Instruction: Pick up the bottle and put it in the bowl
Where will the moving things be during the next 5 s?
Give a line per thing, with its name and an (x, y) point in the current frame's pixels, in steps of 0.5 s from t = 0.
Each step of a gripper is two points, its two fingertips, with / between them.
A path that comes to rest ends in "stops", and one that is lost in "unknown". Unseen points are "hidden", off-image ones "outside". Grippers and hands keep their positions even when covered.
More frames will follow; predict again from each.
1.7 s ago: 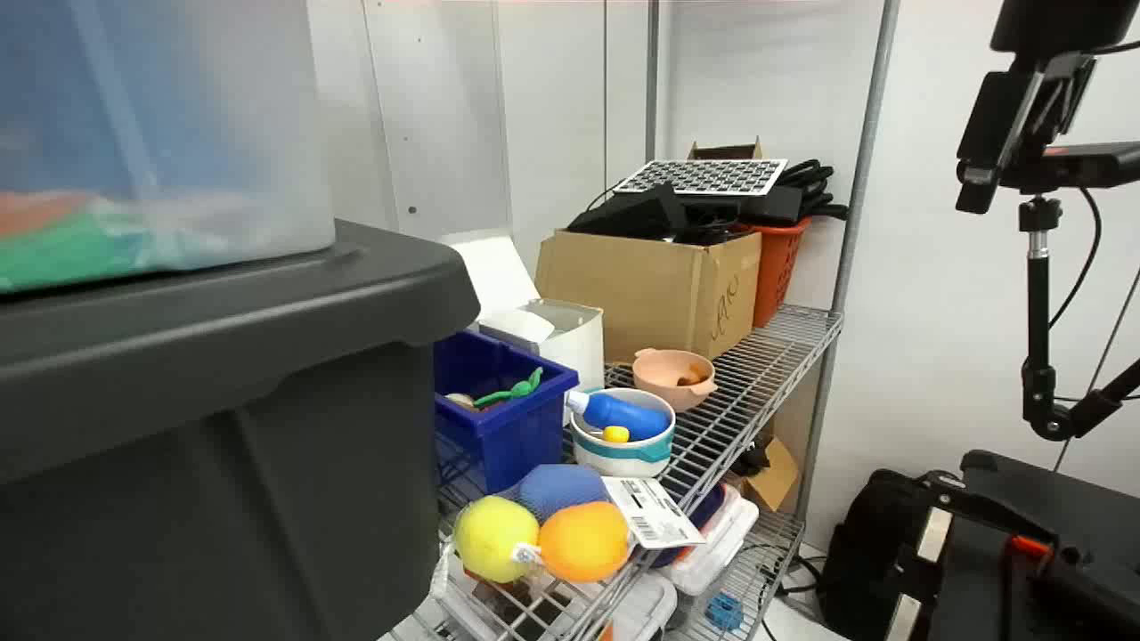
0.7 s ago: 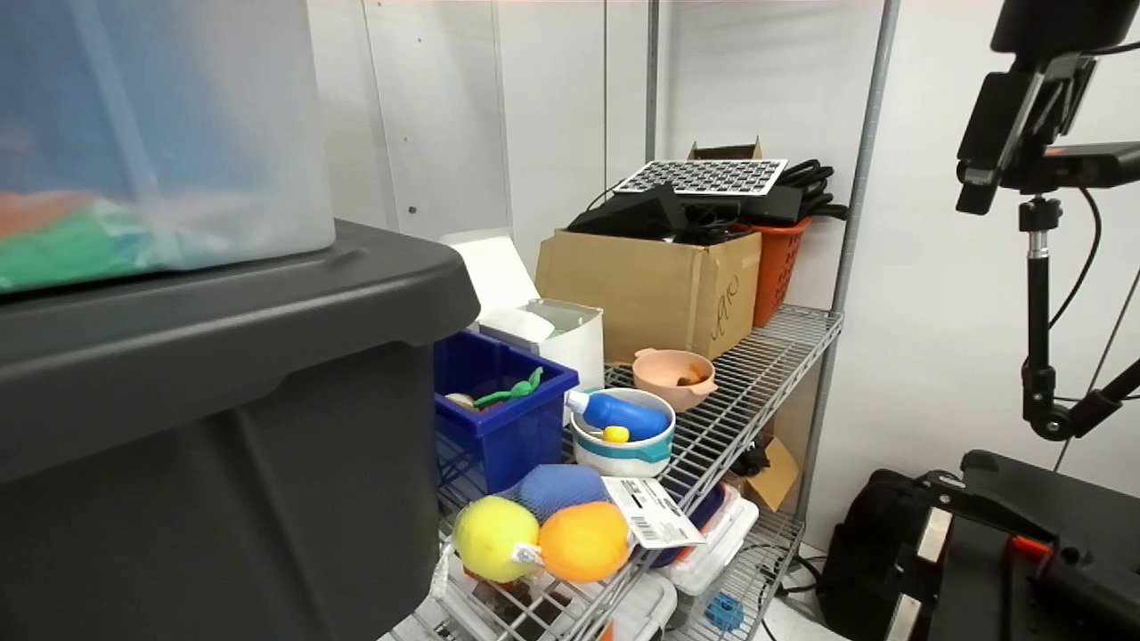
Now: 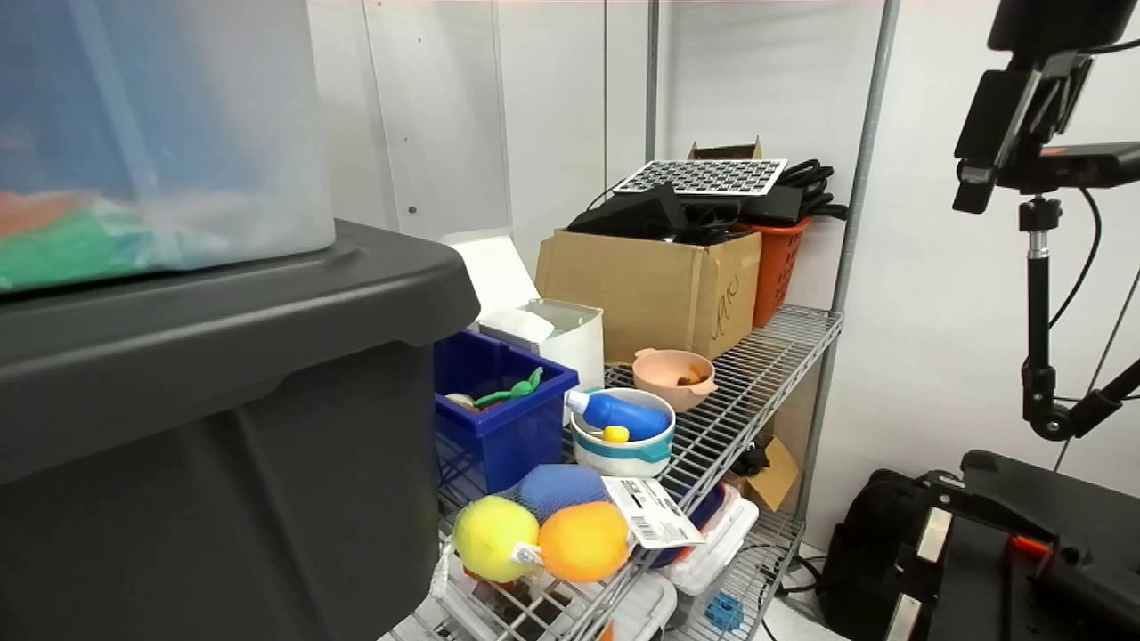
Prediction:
gripper: (1012, 187)/(972, 211) (1014, 165)/(978, 184) (1108, 107)/(1102, 110) outside outside outside outside outside (972, 128)/(1000, 128) (841, 221)/(832, 243) (781, 264)/(762, 294)

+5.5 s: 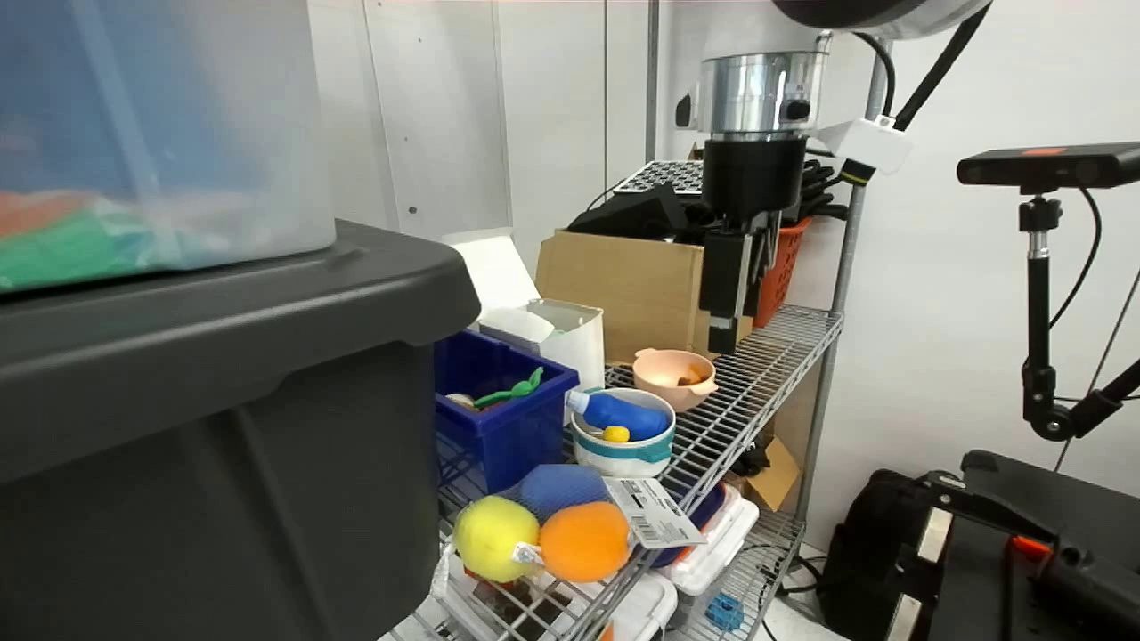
gripper: (744, 315)/(721, 351) (724, 321)/(700, 352) (726, 325)/(702, 357) (719, 331)/(693, 363) (676, 332)/(646, 362) (650, 341)/(620, 373) (643, 352)/(616, 386) (634, 370)/(609, 406) (623, 385)/(598, 421) (616, 389)/(592, 427) (611, 391)/(590, 424)

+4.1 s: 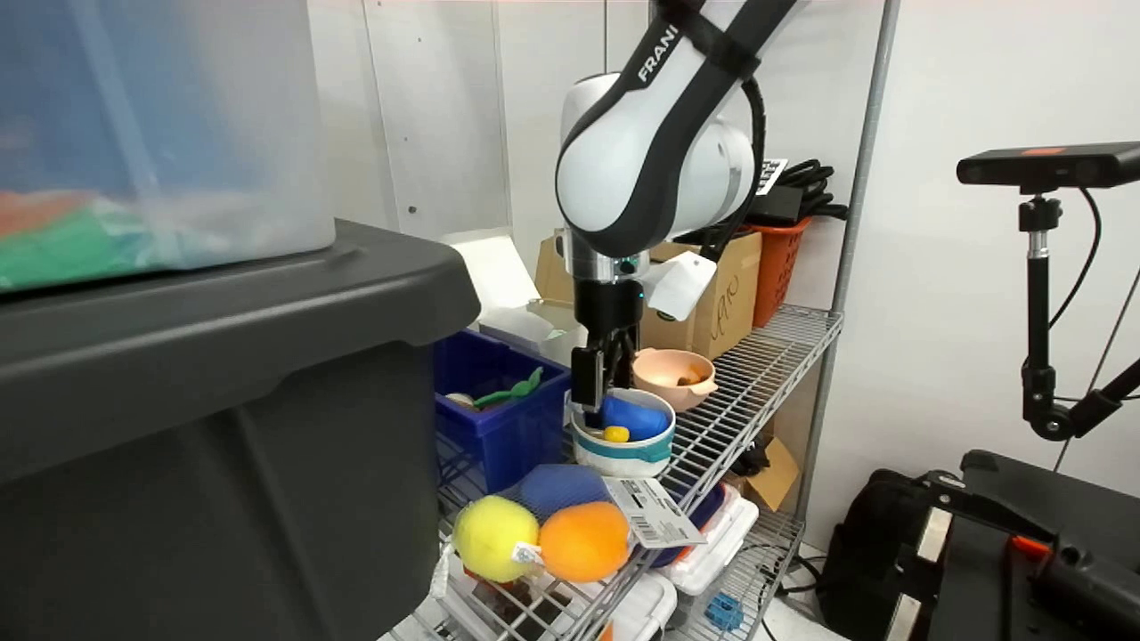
gripper: (621, 387)/(596, 424) (615, 389)/(591, 426) (610, 397)/(593, 424) (604, 398)/(591, 419) (604, 396)/(592, 417) (608, 374)/(595, 393) (612, 345)/(598, 363) (622, 344)/(606, 368) (633, 349)/(614, 382) (636, 376)/(617, 410) (623, 392)/(603, 428)

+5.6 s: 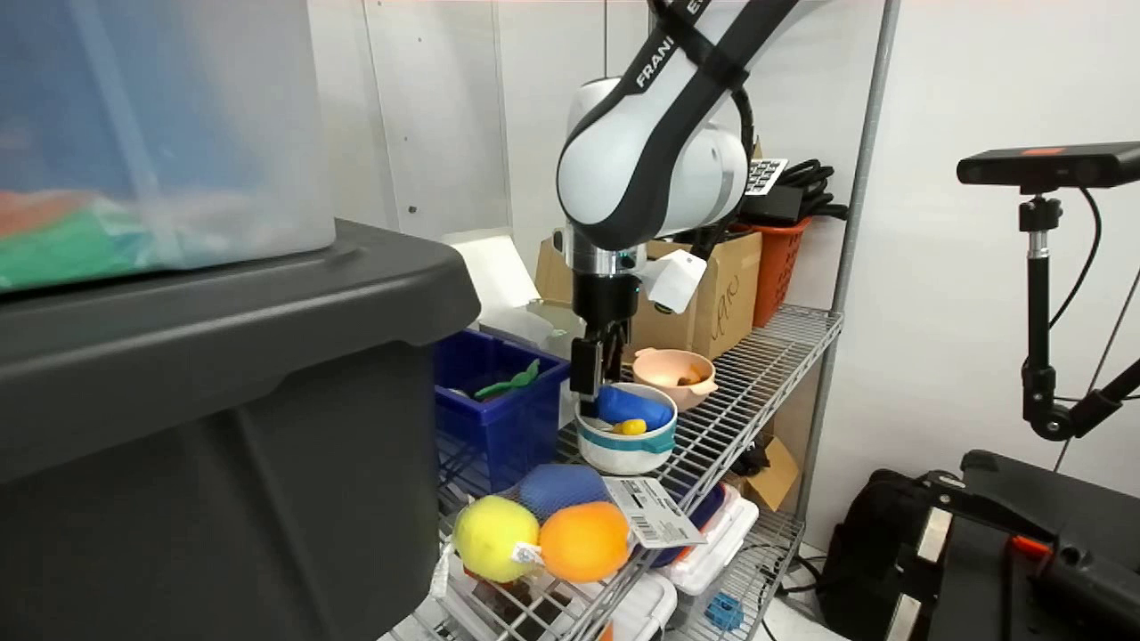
blue bottle with white cap: (625, 406) (625, 406) (625, 406) (632, 408) (635, 408) (635, 397) (635, 385) (634, 372) (631, 353) (631, 339) (643, 328)
small yellow toy: (629, 427) (629, 427) (629, 427) (630, 426) (635, 427) (645, 424) (655, 421) (663, 418) stops
gripper: (611, 379)/(591, 414) (613, 383)/(592, 418) (613, 384)/(592, 419) (608, 396)/(595, 421) (606, 400)/(596, 418) (606, 397)/(596, 415) (606, 380)/(596, 398) (608, 353)/(597, 369) (606, 336)/(594, 350) (608, 320)/(595, 333) (621, 309)/(608, 321)

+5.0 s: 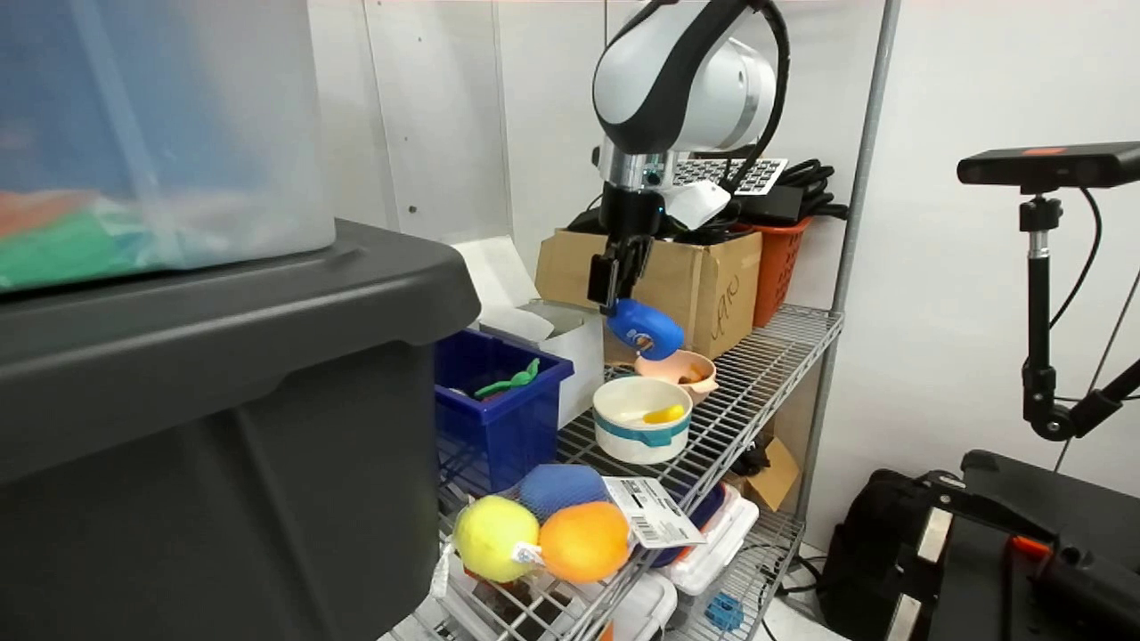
blue bottle with white cap: (643, 328) (648, 332) (654, 337) (652, 355) stops
gripper: (621, 309)/(608, 321) (634, 315)/(622, 327) (634, 319)/(621, 330) (634, 315)/(615, 332) (634, 302)/(609, 322) (636, 291)/(610, 311) (652, 301)/(629, 321) (673, 280)/(652, 301) (689, 289)/(673, 315) (717, 308)/(709, 343) (753, 282)/(752, 318)

